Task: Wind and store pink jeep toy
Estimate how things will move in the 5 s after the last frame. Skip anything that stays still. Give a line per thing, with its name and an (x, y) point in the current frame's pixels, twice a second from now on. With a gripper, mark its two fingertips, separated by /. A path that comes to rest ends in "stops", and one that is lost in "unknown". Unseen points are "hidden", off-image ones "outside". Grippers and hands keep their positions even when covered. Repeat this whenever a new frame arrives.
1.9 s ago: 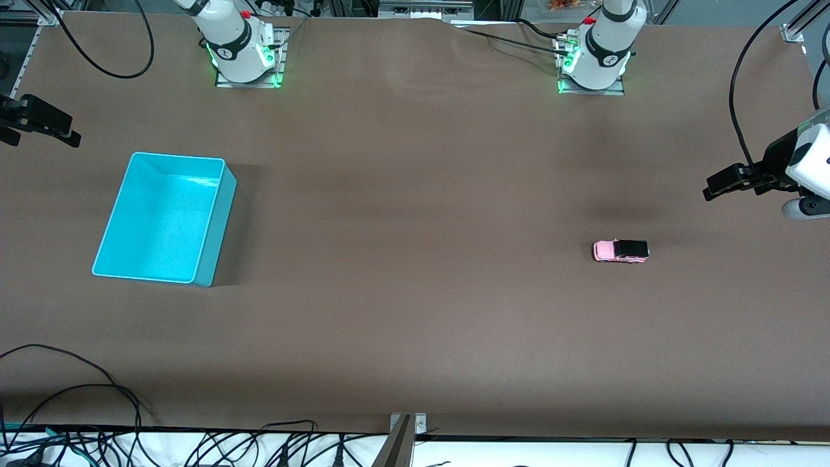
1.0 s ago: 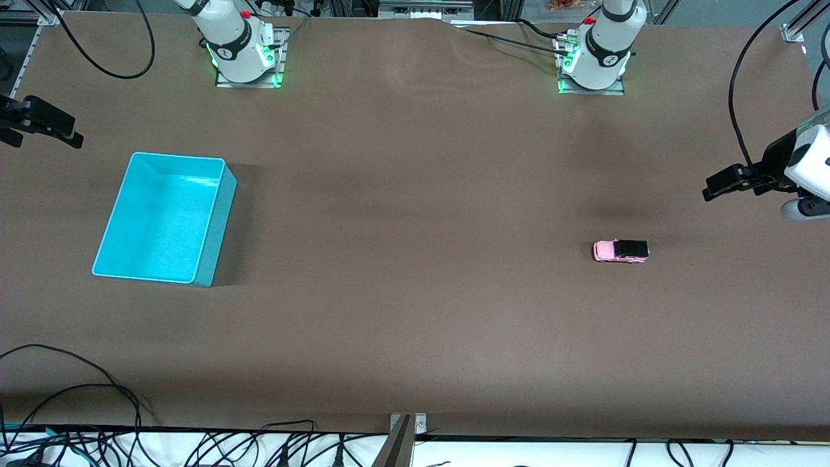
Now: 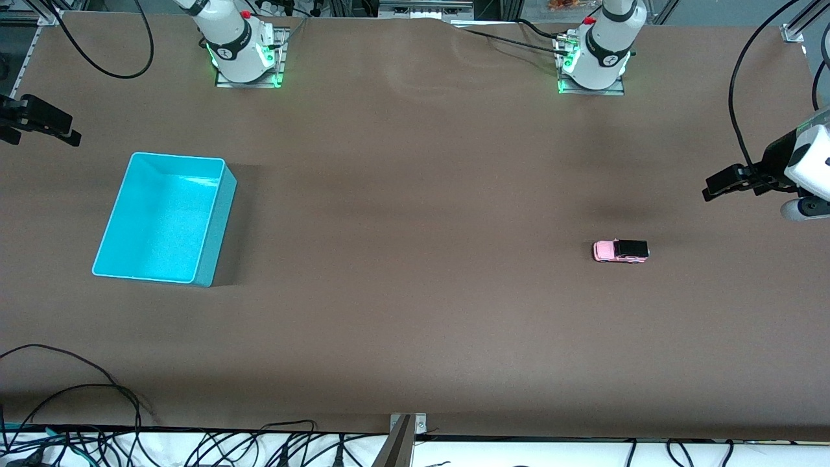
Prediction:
robot's left gripper: (712, 194)/(758, 188) (712, 194)/(759, 188) (711, 194)/(758, 189) (710, 194)/(758, 189) (710, 194)/(758, 189) (710, 194)/(758, 189) (710, 194)/(758, 189) (709, 195)/(757, 189) (701, 212)/(746, 202) (681, 247)/(707, 215) (652, 269)/(656, 233)
robot's right gripper: (21, 139)/(76, 140) (21, 139)/(76, 140) (21, 139)/(76, 140) (21, 139)/(76, 140) (21, 139)/(76, 140) (22, 140)/(77, 141) (23, 140)/(78, 141) (25, 141)/(80, 142) (27, 144)/(82, 145) (13, 147)/(67, 150) (11, 149)/(64, 153)

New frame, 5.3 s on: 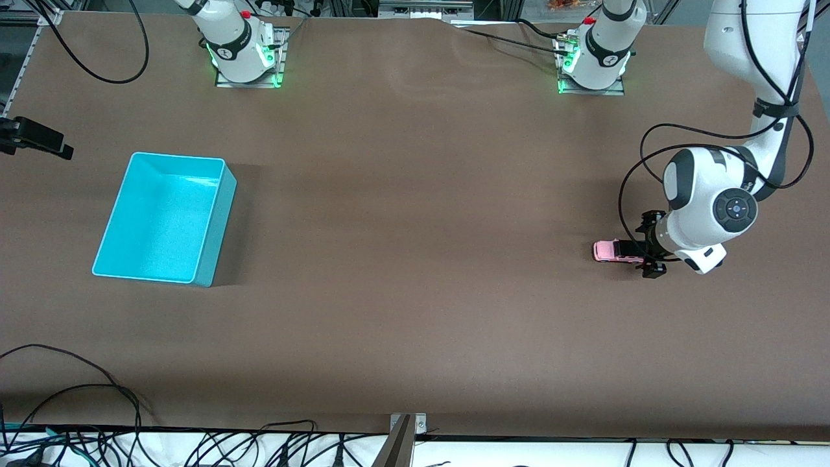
pink toy jeep: (621, 250) (621, 250) (614, 251) (604, 253) (607, 252) (609, 252) (610, 252) (606, 252) (603, 252) (548, 249) (457, 244)
robot's left gripper: (642, 267)/(641, 233) (633, 266)/(629, 235) (629, 260)/(627, 243) (593, 259)/(591, 242) (573, 256)/(571, 239) (587, 257)/(585, 240) (648, 261)/(646, 244) (666, 264)/(663, 244) (692, 258)/(691, 222) (751, 242)/(763, 204) (742, 243)/(781, 221)

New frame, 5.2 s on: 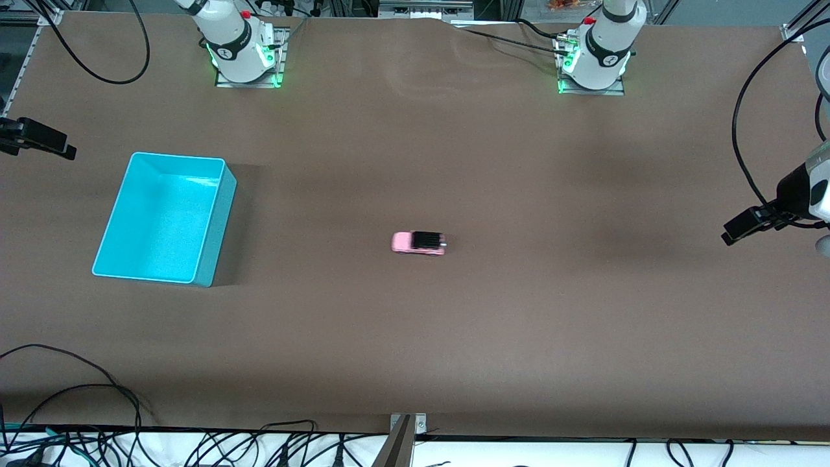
pink toy jeep: (419, 243) (334, 237) (249, 232) (249, 232) (249, 232) (249, 232) (249, 232) (249, 232) (248, 231) (242, 232) (215, 230)
robot's left gripper: (732, 237)/(778, 223) (722, 226)/(769, 216) (721, 225)/(770, 220) (721, 225)/(770, 220) (723, 225)/(773, 220) (716, 219)/(765, 215) stops
robot's right gripper: (20, 150)/(72, 154) (17, 150)/(69, 154) (12, 148)/(65, 154) (28, 158)/(79, 164) (71, 173)/(111, 193) (152, 204)/(173, 238) (224, 206)/(231, 240) (242, 214)/(239, 248) (252, 212)/(249, 243) (249, 225)/(246, 243) (226, 220)/(224, 240)

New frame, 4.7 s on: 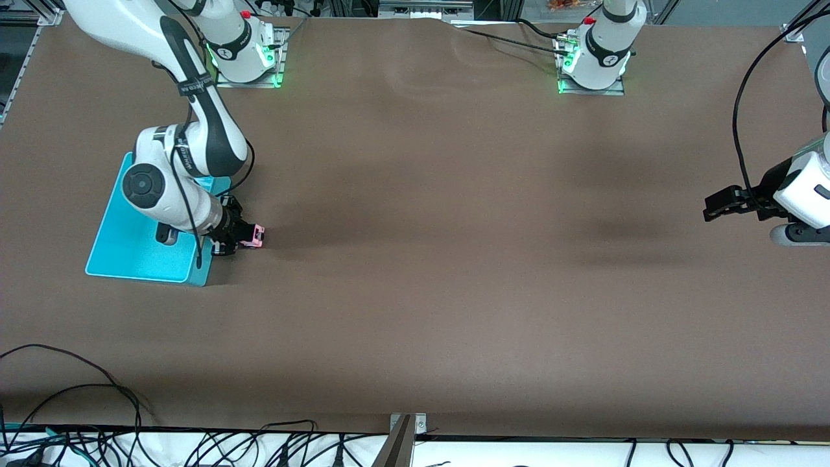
pink toy jeep: (239, 233) (199, 227) (176, 222) (163, 219) stops
robot's right gripper: (242, 226)/(239, 244) (198, 216)/(195, 237) (150, 205)/(147, 225) (170, 210)/(166, 228) (168, 203)/(162, 234) (151, 182)/(152, 220) (126, 168)/(132, 208) (89, 150)/(101, 193) (60, 140)/(77, 183) (24, 148)/(46, 185) (43, 136)/(91, 150)

